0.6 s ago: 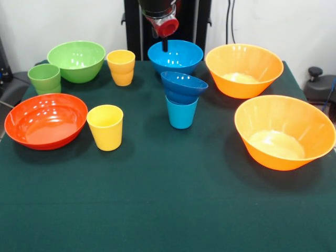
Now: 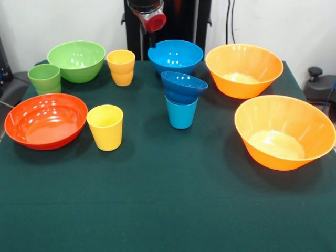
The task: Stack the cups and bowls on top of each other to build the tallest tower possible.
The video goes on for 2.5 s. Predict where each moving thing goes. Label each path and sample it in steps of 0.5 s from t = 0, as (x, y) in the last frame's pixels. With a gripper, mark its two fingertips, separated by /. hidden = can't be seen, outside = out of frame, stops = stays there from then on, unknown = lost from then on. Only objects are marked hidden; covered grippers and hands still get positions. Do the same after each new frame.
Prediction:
robot gripper: (143, 34)/(153, 47) (143, 35)/(153, 48) (147, 39)/(158, 51) (153, 44)/(165, 56) (159, 48)/(171, 60) (160, 50)/(173, 61)

